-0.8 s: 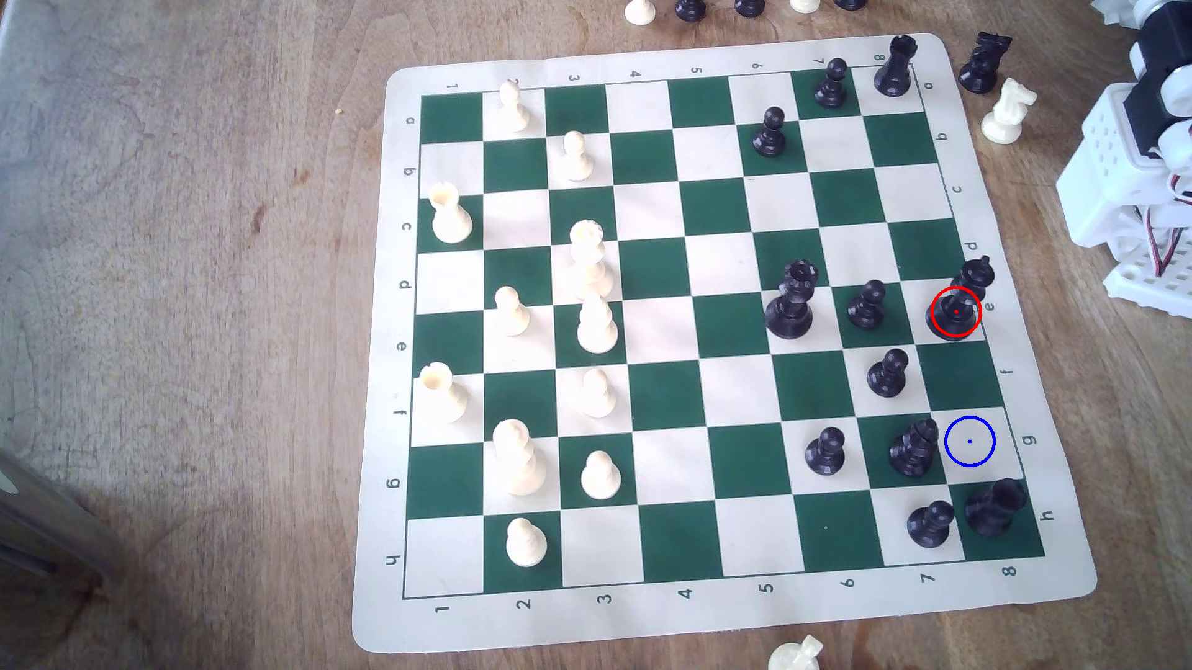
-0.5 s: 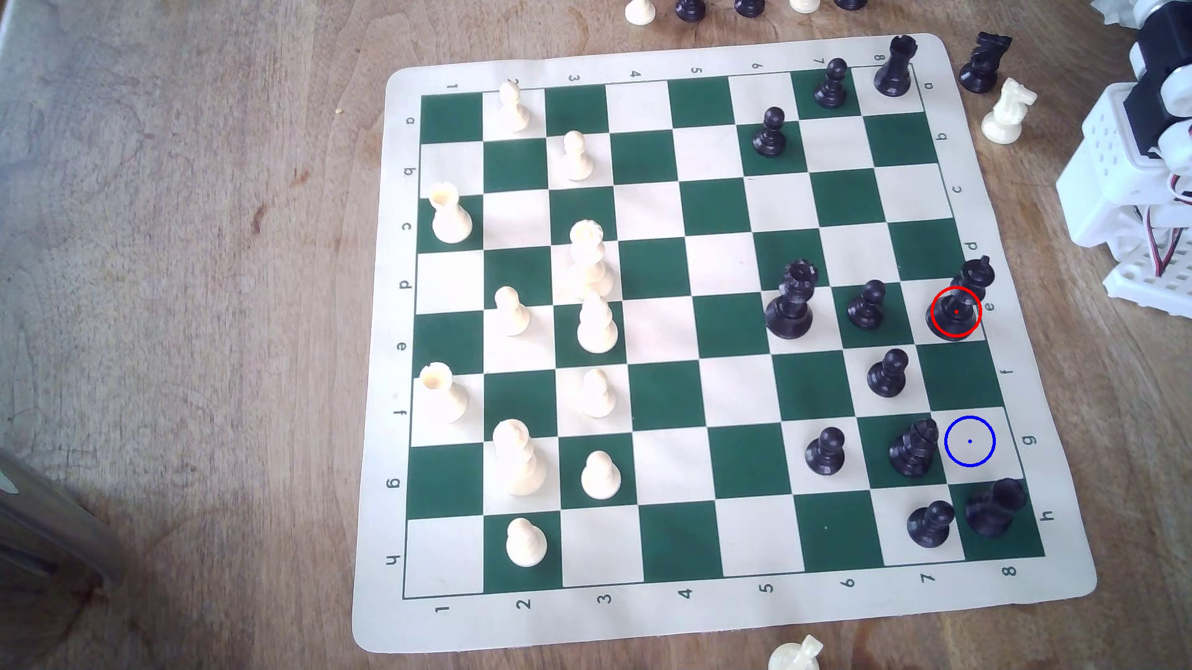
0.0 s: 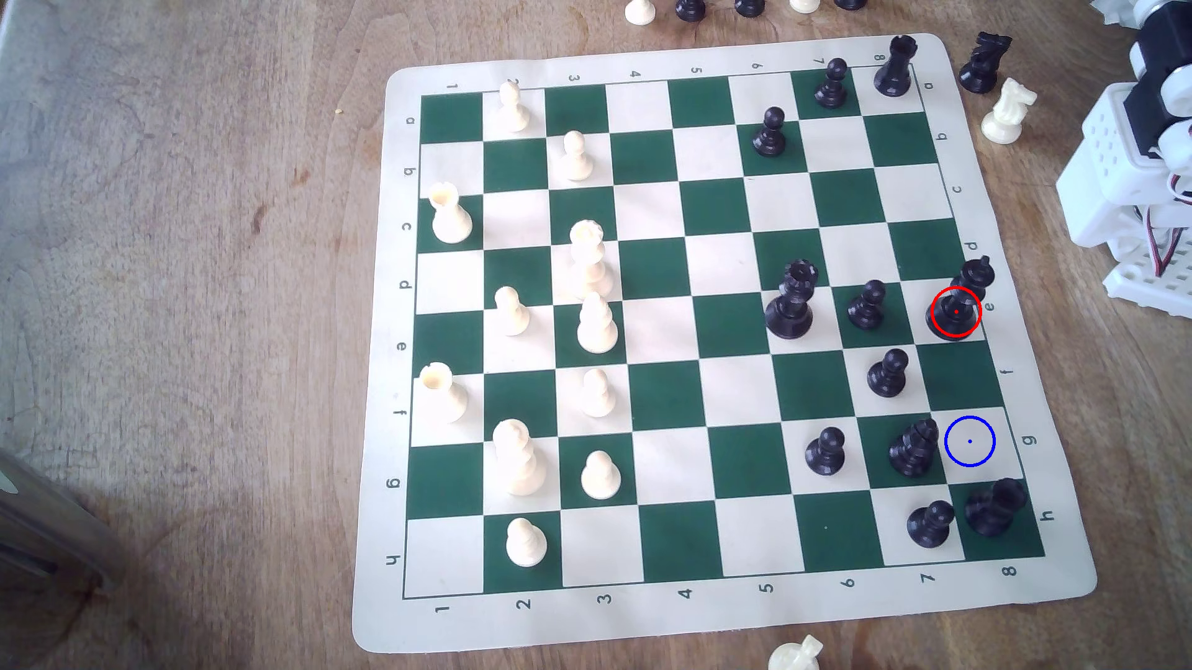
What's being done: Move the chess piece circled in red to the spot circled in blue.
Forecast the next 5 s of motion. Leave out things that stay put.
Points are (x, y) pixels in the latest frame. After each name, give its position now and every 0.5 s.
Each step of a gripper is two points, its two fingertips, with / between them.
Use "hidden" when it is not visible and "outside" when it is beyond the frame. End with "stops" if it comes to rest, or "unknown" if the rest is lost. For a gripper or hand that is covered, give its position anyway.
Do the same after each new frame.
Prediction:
black chess king: (961, 300) (961, 300) (961, 300) (961, 300) (961, 300) (961, 300) (961, 300) (975, 292) (996, 255) (1014, 274) (999, 346)
gripper: outside outside (906, 104)/(906, 105) (969, 205)/(972, 212) (997, 201)/(1004, 233) (973, 255)/(981, 287) (970, 265)/(977, 293) (964, 266)/(968, 288) (982, 251)/(985, 263) (1013, 220)/(1019, 232) (986, 323)/(994, 335)

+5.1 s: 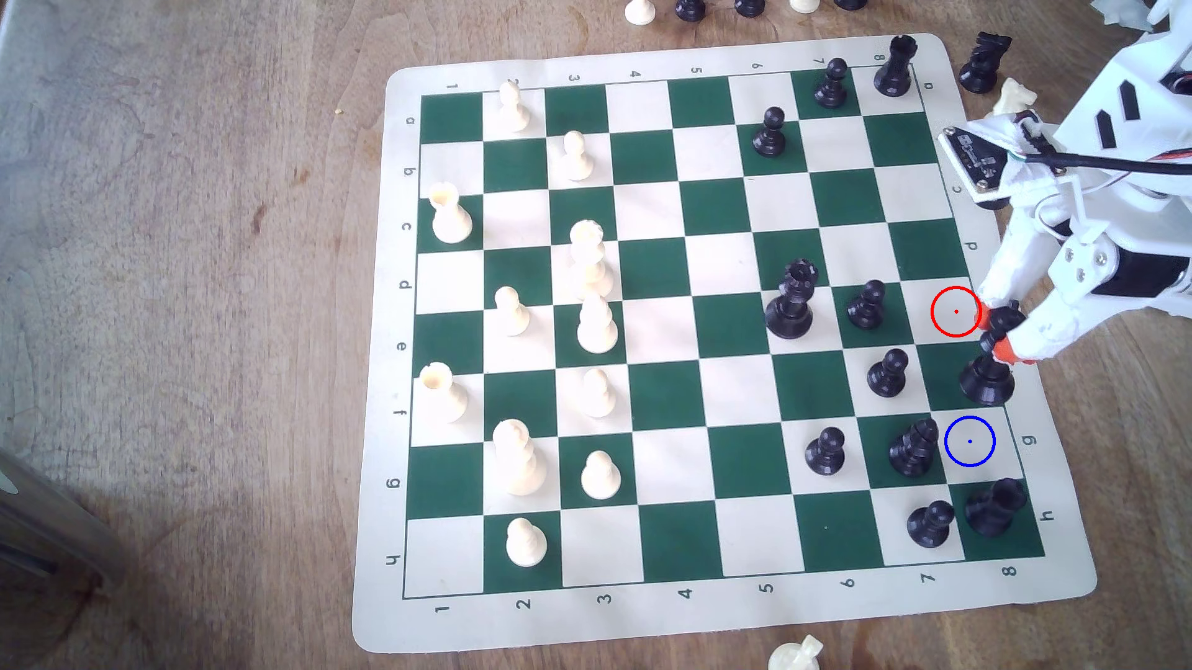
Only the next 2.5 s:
black chess king: (991, 361) (993, 402) (989, 424) (988, 427) stops
gripper: (983, 335)/(991, 346) (981, 384)/(990, 396) (977, 404)/(987, 416) (973, 414)/(982, 425) (972, 414)/(999, 448) (999, 380)/(1025, 412)

